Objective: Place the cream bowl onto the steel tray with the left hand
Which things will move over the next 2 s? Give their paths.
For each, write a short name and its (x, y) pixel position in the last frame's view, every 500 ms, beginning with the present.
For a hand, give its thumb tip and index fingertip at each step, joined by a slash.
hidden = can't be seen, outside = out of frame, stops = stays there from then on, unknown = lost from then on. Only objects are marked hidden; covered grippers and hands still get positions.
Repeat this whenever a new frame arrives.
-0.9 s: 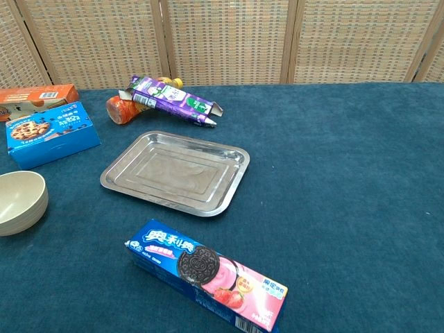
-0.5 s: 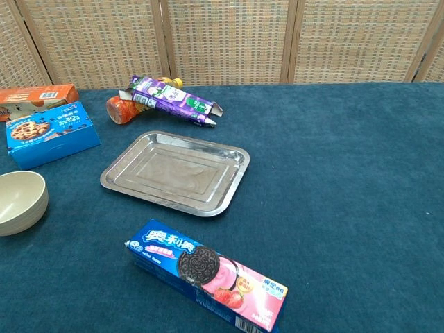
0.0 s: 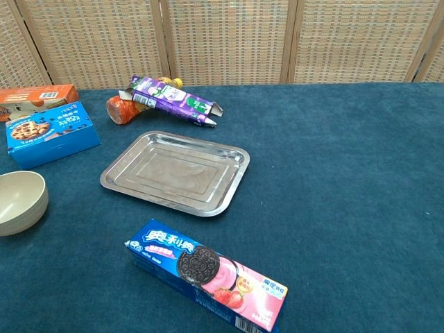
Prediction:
cream bowl: (13, 203) (17, 200) (37, 157) (141, 143) (167, 153)
left robot hand: outside outside (3, 178)/(6, 163) (119, 161)/(124, 148) (146, 187)/(171, 117)

